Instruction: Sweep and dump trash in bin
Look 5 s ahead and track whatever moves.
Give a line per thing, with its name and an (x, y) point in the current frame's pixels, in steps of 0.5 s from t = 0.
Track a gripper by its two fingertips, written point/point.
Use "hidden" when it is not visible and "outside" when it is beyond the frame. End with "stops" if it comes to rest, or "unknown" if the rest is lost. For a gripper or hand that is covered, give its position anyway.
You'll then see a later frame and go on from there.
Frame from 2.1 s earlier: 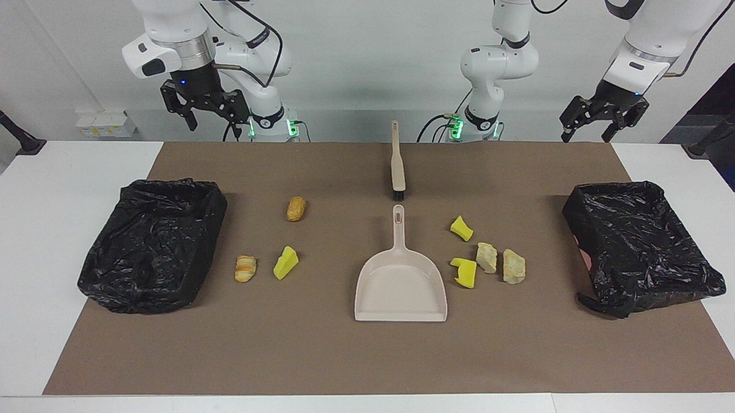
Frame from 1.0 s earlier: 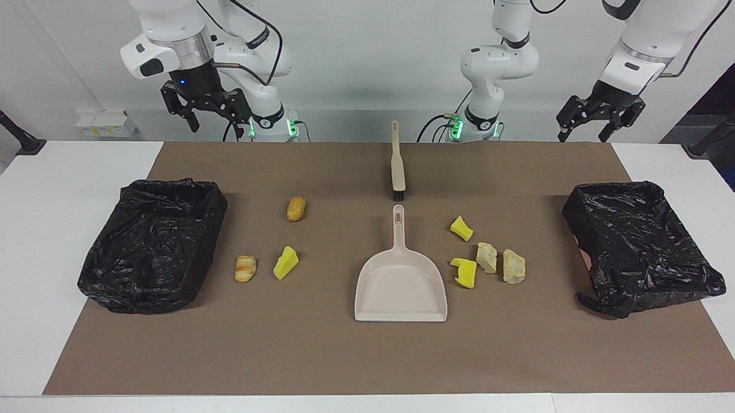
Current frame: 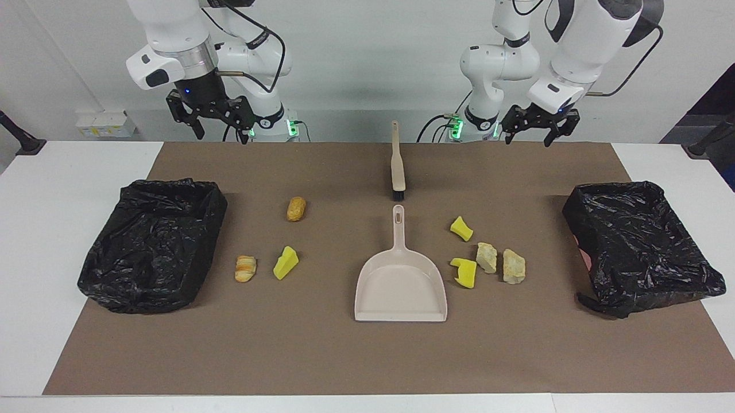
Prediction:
beige hand brush: (397, 164) (397, 164) (397, 164) (397, 164) hidden hidden hidden (431, 168) (472, 182) (489, 199) (498, 216)
robot's left gripper: (509, 142)/(545, 144) (459, 146)/(492, 148) (430, 145)/(460, 147) (397, 149)/(424, 151) (381, 146)/(406, 148) (388, 148)/(398, 148) (398, 145)/(405, 144) (415, 146)/(422, 145) (450, 158)/(457, 156) (511, 180)/(519, 178) (512, 203)/(519, 200)
robot's right gripper: (203, 137)/(244, 142) (230, 164)/(270, 166) (278, 215)/(317, 216) (330, 234)/(367, 236) (375, 232)/(409, 233) (388, 238)/(420, 238) (391, 242)/(406, 242) (390, 245)/(401, 245) (379, 250)/(389, 247) (353, 265)/(360, 257) (339, 267)/(344, 258)

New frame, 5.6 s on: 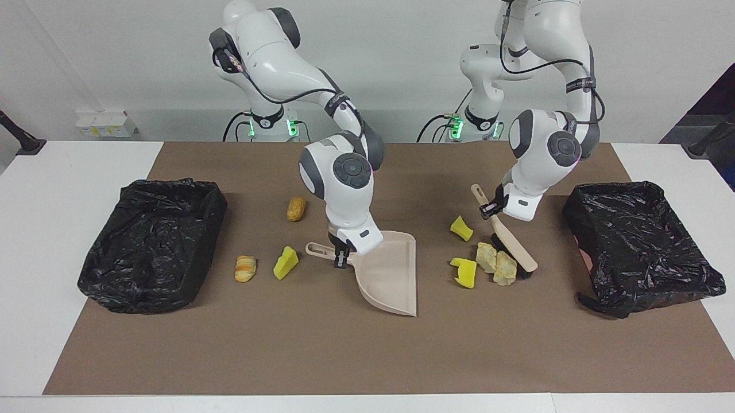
beige dustpan: (381, 270) (383, 263) (382, 262) (382, 261) (382, 258) (381, 256) (379, 257) (374, 260) stops
beige hand brush: (509, 236) (466, 237) (438, 234) (459, 215) (480, 197) (453, 217) (426, 229) (433, 227) (453, 237) (443, 244) (417, 240)
small yellow sponge piece: (462, 228) (456, 227) (457, 227) (457, 227) (456, 227) (441, 232) (415, 240) (412, 240) (416, 244) (411, 243) (393, 247)
L-shaped yellow sponge piece: (464, 272) (431, 275) (397, 277) (395, 277) (395, 274) (393, 272) (389, 274) (380, 279) (379, 279) stops
smaller pale bread chunk: (487, 257) (442, 254) (420, 253) (423, 253) (425, 255) (422, 256) (410, 262) (398, 268) (396, 268) (394, 265) (390, 263)
larger pale bread chunk: (505, 268) (456, 272) (426, 271) (430, 272) (435, 273) (433, 275) (426, 280) (420, 281) (418, 282) (416, 282) (411, 281)
robot's left gripper: (484, 218)/(491, 214) (446, 217)/(453, 215) (416, 212)/(424, 212) (453, 187)/(461, 185) (460, 177)/(466, 173) (436, 200)/(442, 198) (403, 213)/(410, 211) (415, 201)/(423, 200) (444, 216)/(452, 215) (427, 220)/(434, 219) (406, 218)/(414, 219)
robot's right gripper: (340, 266)/(342, 256) (341, 265)/(341, 255) (341, 263)/(341, 253) (341, 263)/(341, 253) (341, 260)/(342, 250) (340, 258)/(340, 248) (337, 259)/(337, 249) (330, 263)/(331, 253) stops

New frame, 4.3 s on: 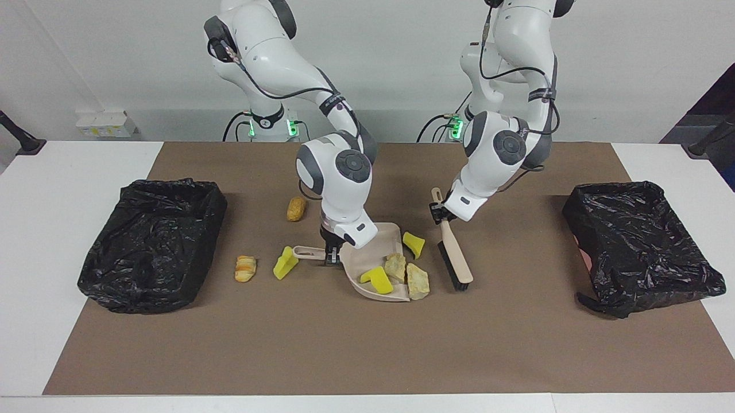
beige dustpan: (371, 260) (370, 258) (370, 257) (372, 255) (372, 255) (373, 259) (335, 255) (253, 241) (164, 224) (138, 222) (128, 227)
beige hand brush: (452, 245) (426, 243) (403, 233) (391, 213) (426, 201) (425, 175) (407, 179) stops
small yellow sponge piece: (413, 243) (406, 243) (356, 258) (357, 251) (357, 251) (359, 252) (320, 247) (239, 234) (152, 216) (126, 213) (115, 216)
L-shaped yellow sponge piece: (378, 279) (377, 276) (370, 275) (369, 266) (369, 266) (368, 268) (326, 265) (243, 252) (150, 235) (125, 231) (114, 236)
smaller pale bread chunk: (395, 266) (393, 264) (380, 260) (378, 251) (380, 253) (380, 256) (343, 252) (263, 239) (175, 222) (149, 218) (139, 225)
larger pale bread chunk: (417, 282) (414, 281) (401, 278) (396, 274) (396, 275) (395, 281) (354, 278) (268, 266) (175, 249) (150, 246) (139, 255)
robot's left gripper: (436, 222)/(444, 221) (411, 219)/(418, 220) (393, 209)/(400, 210) (388, 186)/(396, 189) (419, 177)/(427, 177) (415, 152)/(423, 151) (396, 161)/(403, 160) (392, 167)/(400, 166) (392, 169)/(419, 165) (444, 184)/(473, 180) (507, 194)/(536, 192)
robot's right gripper: (328, 264)/(328, 254) (328, 262)/(327, 252) (328, 261)/(327, 251) (330, 259)/(329, 250) (330, 259)/(329, 250) (330, 257)/(331, 248) (286, 252)/(289, 242) (203, 238)/(208, 228) (113, 221)/(119, 211) (81, 214)/(88, 204) (69, 212)/(77, 202)

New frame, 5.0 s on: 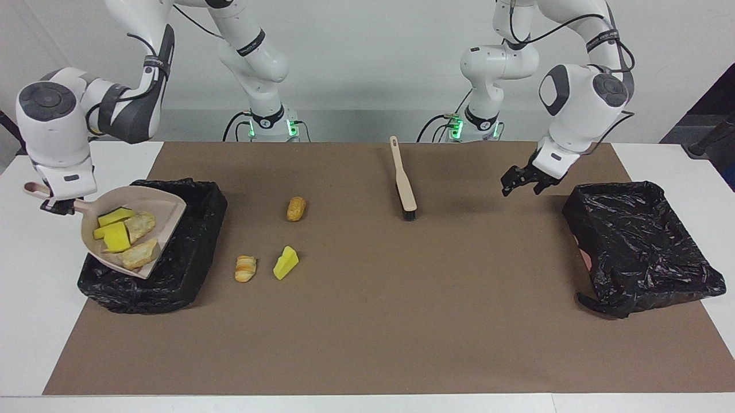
beige dustpan: (127, 227) (136, 228) (129, 222) (118, 218) (114, 214) (112, 211) (118, 210) (148, 216) (205, 231) (264, 249) (317, 270)
small yellow sponge piece: (115, 216) (130, 218) (141, 209) (138, 210) (150, 222) (177, 219) (186, 218) (186, 218) hidden (186, 218) (186, 218)
L-shaped yellow sponge piece: (114, 236) (137, 239) (150, 230) (157, 235) (159, 238) (154, 235) (152, 234) hidden (152, 234) stops
smaller pale bread chunk: (139, 225) (164, 231) (185, 238) (186, 239) (186, 239) (186, 239) (186, 239) (186, 239) hidden (186, 239) (186, 239)
larger pale bread chunk: (139, 255) (165, 263) stops
robot's left gripper: (506, 194)/(535, 192) (538, 175)/(569, 174) (556, 150)/(590, 150) stops
robot's right gripper: (69, 212)/(77, 202) (83, 211)/(91, 201) (74, 194)/(81, 184) (59, 189)/(66, 178) (68, 184)/(74, 172) (68, 178)/(73, 166) (59, 173)/(65, 162) (88, 181)/(96, 171) (151, 198)/(161, 190) (226, 206)/(238, 202) (293, 224)/(306, 222)

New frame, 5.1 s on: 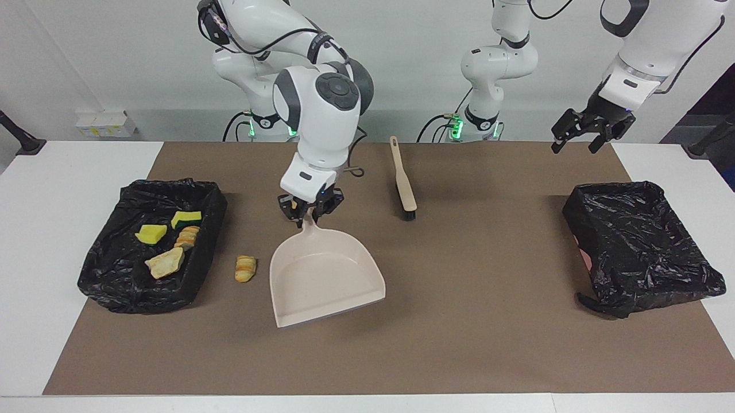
beige dustpan: (324, 273) (375, 282) (387, 283) (397, 283) (405, 281) stops
robot's left gripper: (557, 150)/(591, 150) (557, 150)/(591, 150) (557, 150)/(591, 150) (557, 150)/(591, 150) (557, 150)/(591, 150) (557, 150)/(592, 150) (564, 156)/(600, 155) (551, 174)/(587, 172) (510, 214)/(546, 211) (428, 228)/(464, 228) (388, 232)/(420, 234)
robot's right gripper: (301, 226)/(314, 224) (361, 238)/(372, 237) (379, 236)/(390, 236) (384, 242)/(395, 241) (393, 241)/(403, 241) (393, 242)/(404, 241) (389, 239)/(410, 238) (380, 220)/(410, 218) (370, 181)/(398, 179) (367, 165)/(393, 163) (384, 153)/(407, 149)

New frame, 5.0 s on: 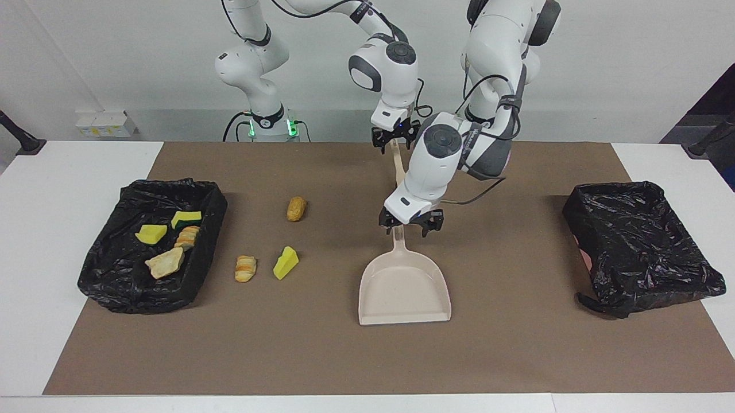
beige dustpan: (403, 283) (403, 283) (404, 283) (414, 284) (467, 259) (480, 238) (444, 222) (431, 222) stops
beige hand brush: (403, 182) (403, 182) (403, 182) (403, 182) (391, 182) (353, 186) (300, 186) (288, 184) (307, 196) (338, 214) (366, 216)
golden-brown bread roll: (296, 209) (296, 209) (296, 209) (296, 209) (296, 209) (296, 209) (296, 209) (297, 209) (311, 216) (344, 235) (374, 241)
robot's left gripper: (388, 232)/(421, 234) (380, 237)/(410, 238) (390, 236)/(411, 237) (410, 234)/(421, 235) (496, 211)/(507, 217) (522, 203)/(530, 211) (478, 191)/(485, 199) (469, 194)/(475, 202) stops
robot's right gripper: (384, 153)/(407, 149) (386, 156)/(406, 152) (387, 156)/(401, 154) (391, 156)/(398, 155) (386, 155)/(394, 154) (359, 153)/(366, 154) (313, 152)/(320, 155) (302, 147)/(310, 151) (318, 163)/(325, 166) (348, 182)/(355, 184) (384, 179)/(391, 180)

